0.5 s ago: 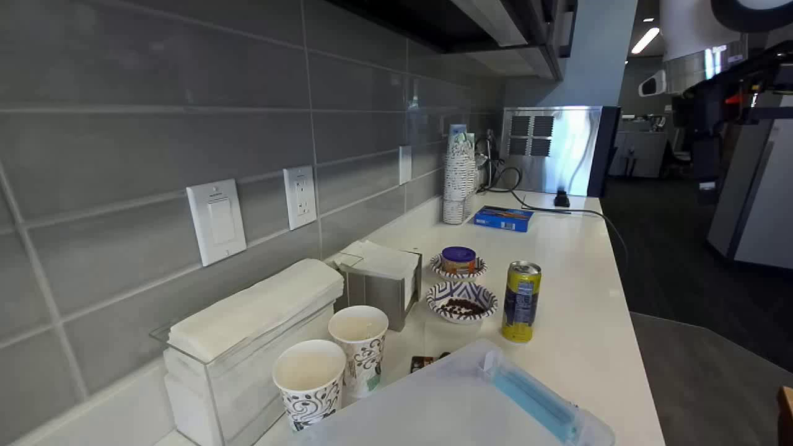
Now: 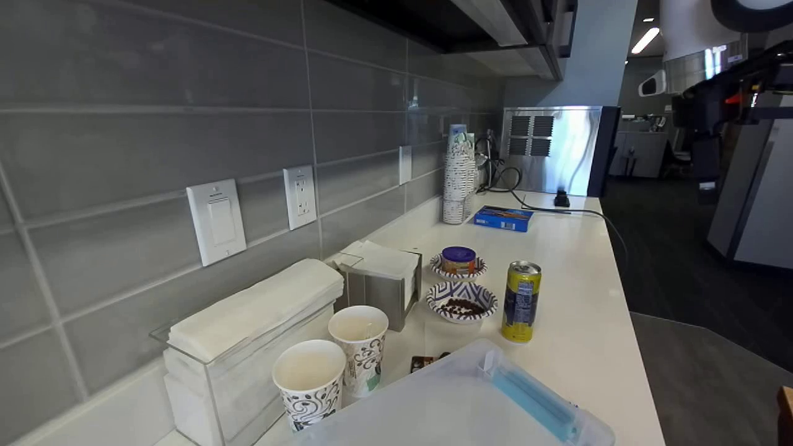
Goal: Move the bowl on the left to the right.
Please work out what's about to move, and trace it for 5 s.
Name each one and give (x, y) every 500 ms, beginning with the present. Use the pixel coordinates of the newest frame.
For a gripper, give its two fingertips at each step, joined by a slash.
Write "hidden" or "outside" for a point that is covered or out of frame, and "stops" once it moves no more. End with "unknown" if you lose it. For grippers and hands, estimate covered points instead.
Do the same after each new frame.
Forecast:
patterned paper bowl with dark beans: (461, 302) (461, 302) (461, 302) (461, 302) (461, 302) (460, 303) (457, 304) (456, 302) (464, 295) (481, 276) (506, 241)
gripper: (709, 186)/(709, 203) (706, 187)/(706, 204) (624, 205)/(608, 216) (559, 234)/(538, 240) (530, 261)/(507, 264) (510, 278)/(491, 280) (486, 295)/(466, 296) (480, 297)/(472, 297) (485, 287)/(484, 287) (501, 271)/(500, 271) (529, 235)/(528, 234)

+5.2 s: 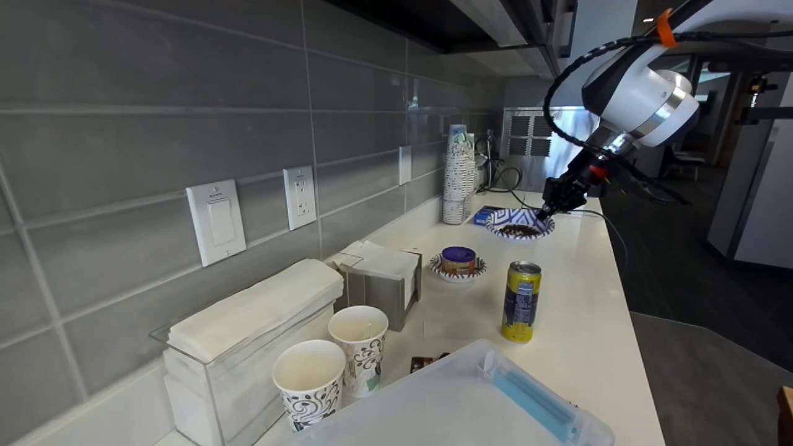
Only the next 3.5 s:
patterned paper bowl with dark beans: (519, 224) (525, 220) (517, 222) (509, 228) (501, 240) (496, 248) stops
gripper: (542, 221)/(541, 220) (548, 217)/(547, 216) (541, 222)/(540, 221) (529, 233)/(528, 233) (522, 247)/(521, 247) (519, 249)/(512, 244) (542, 215)/(522, 206) (538, 196)/(520, 183)

